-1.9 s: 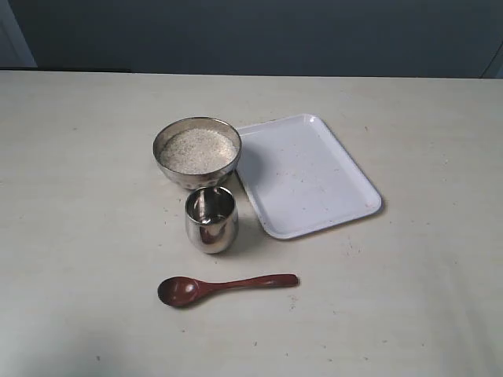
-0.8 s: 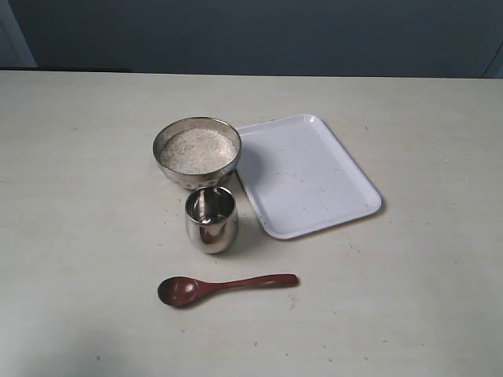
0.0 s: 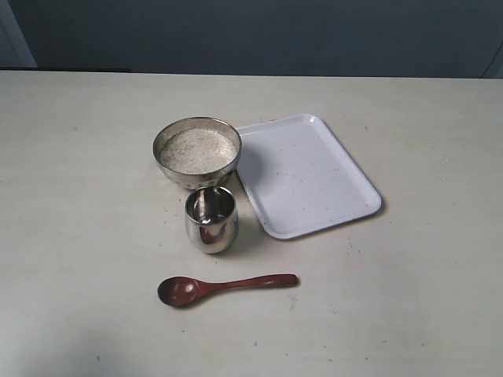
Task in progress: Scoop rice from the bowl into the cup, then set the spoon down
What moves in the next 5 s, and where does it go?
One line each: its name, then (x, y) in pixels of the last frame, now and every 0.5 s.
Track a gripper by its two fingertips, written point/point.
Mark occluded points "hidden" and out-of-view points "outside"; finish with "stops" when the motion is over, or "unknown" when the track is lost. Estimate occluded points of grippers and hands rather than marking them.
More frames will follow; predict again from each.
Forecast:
dark red wooden spoon: (220, 287) (220, 287) (220, 287) (220, 287) (222, 281) (224, 275) (228, 275) (233, 285) (200, 187) (235, 106) (238, 92)
black robot gripper: outside (379, 130)/(365, 99) (278, 243)/(281, 207) (264, 283)/(269, 253) (264, 284)/(269, 262) (265, 286)/(268, 270) (268, 293)/(271, 282) (275, 302)/(278, 292) (255, 204)/(257, 194) (279, 110)/(279, 100) (273, 87)/(269, 78)

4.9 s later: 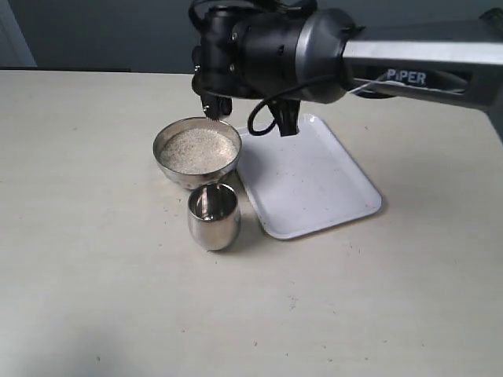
dark red wooden spoon: (240, 88) (231, 110) (222, 132) (229, 133) (240, 126) (237, 132) (229, 130) (225, 131) (221, 134) (223, 134) (226, 139)
black robot gripper: (275, 83)/(272, 75) (263, 102)/(259, 93) (250, 120)/(245, 112) (258, 120)/(253, 112) (271, 112)/(266, 104) (266, 119)/(261, 112) (261, 115)/(256, 107) (256, 116)/(252, 109) (252, 120)/(248, 112) (255, 123)/(250, 115) (261, 130)/(257, 123)

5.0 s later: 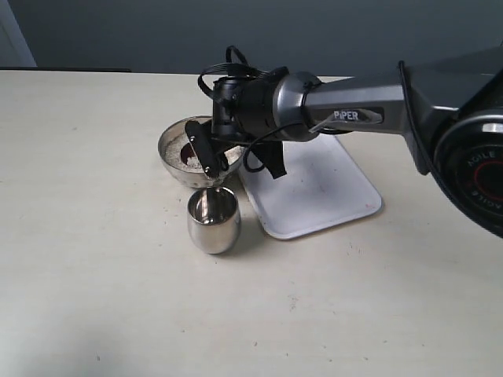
dark red wooden spoon: (226, 139) (236, 135) (249, 131) (260, 139) (257, 163) (249, 175) (247, 176) (244, 177) (241, 174) (245, 169) (272, 150)
black robot gripper: (261, 130)/(257, 123) (272, 129)/(269, 121) (284, 128)/(282, 119) (294, 140)/(293, 131) (294, 162)/(293, 153) (289, 173)/(286, 163) (286, 172)/(284, 163) (284, 171)/(282, 162) (282, 169)/(279, 159) (287, 166)/(285, 157) (309, 158)/(310, 149)

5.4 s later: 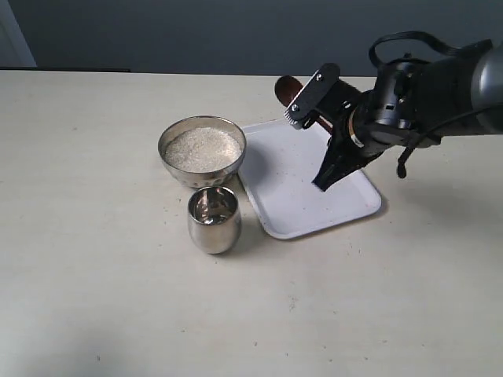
dark red wooden spoon: (316, 115) (309, 150) (308, 160) (310, 167) (310, 168) (305, 173) (299, 180) stops
black robot gripper: (340, 144)/(346, 137) (332, 175)/(338, 168) (332, 184)/(338, 177) (334, 191)/(340, 184) (333, 193)/(342, 183) (339, 187)/(353, 170) (345, 178)/(365, 154) outside outside outside outside

